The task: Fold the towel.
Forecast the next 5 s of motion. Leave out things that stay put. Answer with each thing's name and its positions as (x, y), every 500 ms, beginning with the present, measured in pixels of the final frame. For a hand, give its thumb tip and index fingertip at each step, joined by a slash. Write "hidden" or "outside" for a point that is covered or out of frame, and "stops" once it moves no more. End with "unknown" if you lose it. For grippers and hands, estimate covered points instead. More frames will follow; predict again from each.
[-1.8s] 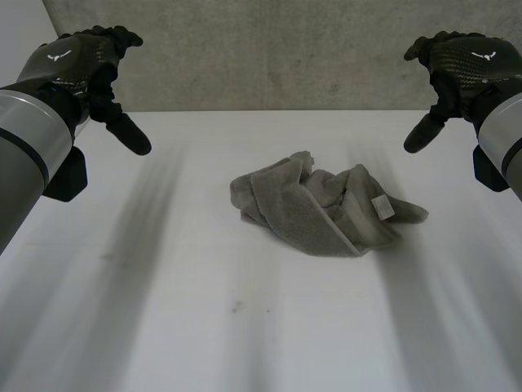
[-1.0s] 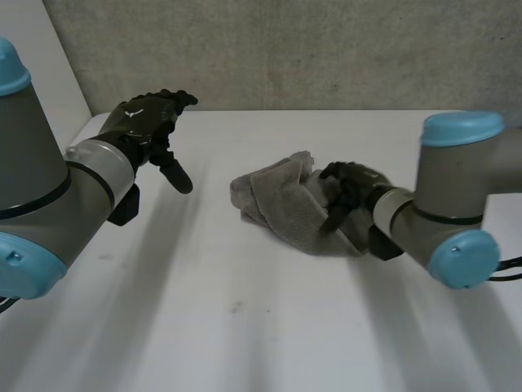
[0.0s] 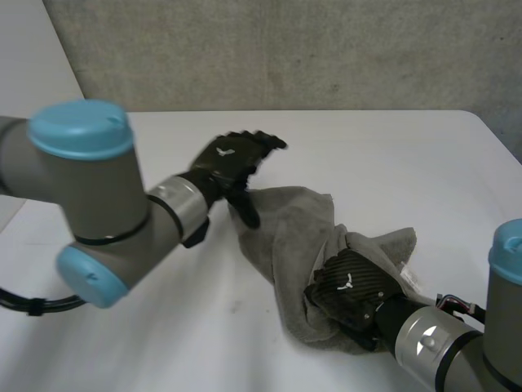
gray towel: (319, 265) (321, 256) (322, 249) (321, 249) (321, 253) (307, 165) (238, 223) (238, 191) (249, 165) (245, 196) (242, 228)
left robot hand: (254, 225)/(284, 146) (249, 225)/(273, 174) (250, 227)/(272, 185) (269, 247)/(300, 200) (292, 270)/(329, 240) (230, 146)/(242, 122) (165, 180)/(177, 149) (155, 184)/(164, 155) (160, 188)/(170, 160) (168, 221)/(188, 187) (176, 253)/(206, 214)
right robot hand: (341, 329)/(310, 296) (362, 301)/(333, 266) (378, 280)/(349, 243) (381, 287)/(349, 245) (381, 300)/(346, 256) (412, 167)/(393, 119) (385, 165)/(368, 131) (361, 150)/(344, 113) (350, 153)/(333, 112) (352, 204)/(332, 164) (355, 254)/(332, 216)

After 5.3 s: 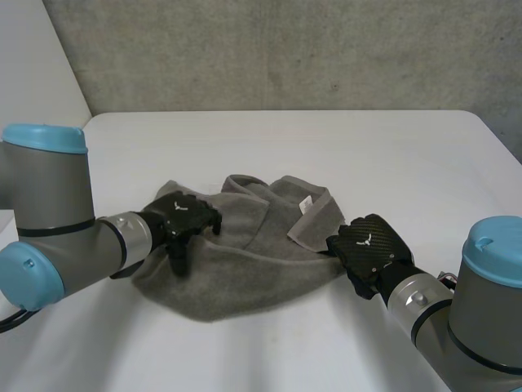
gray towel: (240, 247) (251, 214) (261, 181) (256, 128) (252, 164) (252, 194) (253, 216) (253, 220) stops
left robot hand: (181, 272)/(217, 230) (125, 185)/(149, 143) (70, 97)/(82, 57) (116, 33)/(118, 10) (147, 173)/(155, 150) (150, 238)/(160, 212) (147, 271)/(159, 245) (147, 278)/(159, 252) stops
right robot hand: (356, 284)/(331, 247) (381, 200)/(355, 164) (405, 116)/(379, 80) (374, 26)/(366, 13) (353, 174)/(335, 144) (339, 226)/(307, 191) (326, 240)/(282, 205) (313, 244)/(276, 221) (317, 238)/(285, 218) (327, 236)/(291, 212) (324, 245)/(285, 219)

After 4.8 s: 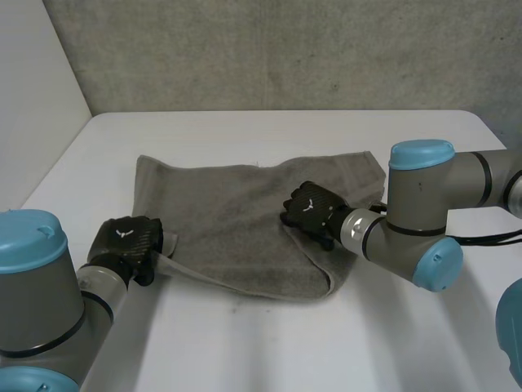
gray towel: (253, 220) (253, 221) (253, 221) (254, 222) (254, 221) (279, 178) (289, 211) (275, 84) (264, 173) (261, 217) (260, 224)
left robot hand: (146, 281)/(158, 254) (146, 281)/(158, 254) (146, 282)/(158, 255) (146, 282)/(158, 255) (146, 282)/(158, 255) (110, 201)/(124, 169) (125, 164)/(139, 131) (125, 41)/(132, 25) (159, 213)/(169, 189) (171, 288)/(188, 219) (163, 265)/(191, 201)
right robot hand: (325, 246)/(284, 218) (323, 245)/(286, 220) (321, 244)/(288, 222) (319, 244)/(289, 225) (348, 219)/(320, 192) (465, 129)/(443, 90) (468, 125)/(445, 92) outside (409, 233)/(387, 198) (427, 244)/(406, 207) (431, 256)/(407, 216)

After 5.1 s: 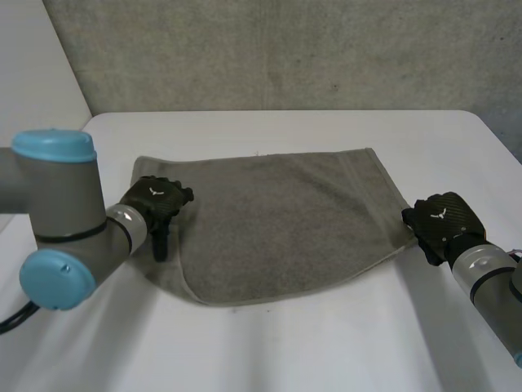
gray towel: (260, 225) (260, 226) (260, 226) (259, 227) (257, 228) (254, 229) (280, 216) (282, 241) (290, 225) (289, 217) (289, 216)
left robot hand: (161, 258)/(191, 198) (148, 257)/(185, 212) (149, 260)/(184, 216) (144, 262)/(178, 225) (135, 277)/(170, 238) (116, 280)/(147, 245) (70, 260)/(87, 237) (71, 261)/(89, 243) (119, 210)/(129, 190) (148, 191)/(147, 142) (148, 164)/(135, 96)
right robot hand: (431, 258)/(406, 218) (429, 262)/(405, 222) (429, 261)/(405, 221) (429, 264)/(404, 225) (429, 265)/(404, 225) (431, 264)/(406, 224) (484, 272)/(454, 229) (503, 264)/(469, 221) (443, 198)/(425, 167) (426, 189)/(409, 144) (449, 158)/(434, 98)

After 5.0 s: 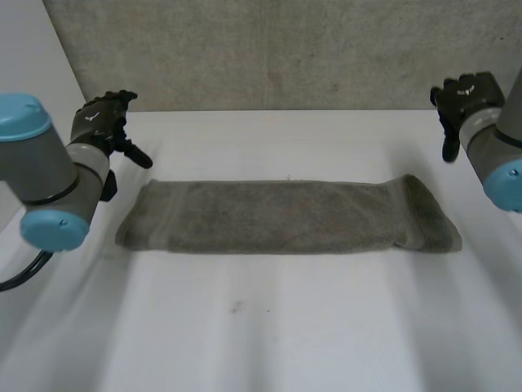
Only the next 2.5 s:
gray towel: (289, 216) (289, 216) (289, 216) (328, 223) (314, 220) (298, 227)
left robot hand: (148, 164)/(135, 96) (147, 221)/(136, 149) (151, 225)/(140, 151) stops
right robot hand: (449, 158)/(434, 98) (441, 259)/(422, 205) (437, 254)/(419, 209) (500, 240)/(484, 204) (348, 192)/(321, 157) (268, 211)/(237, 166)

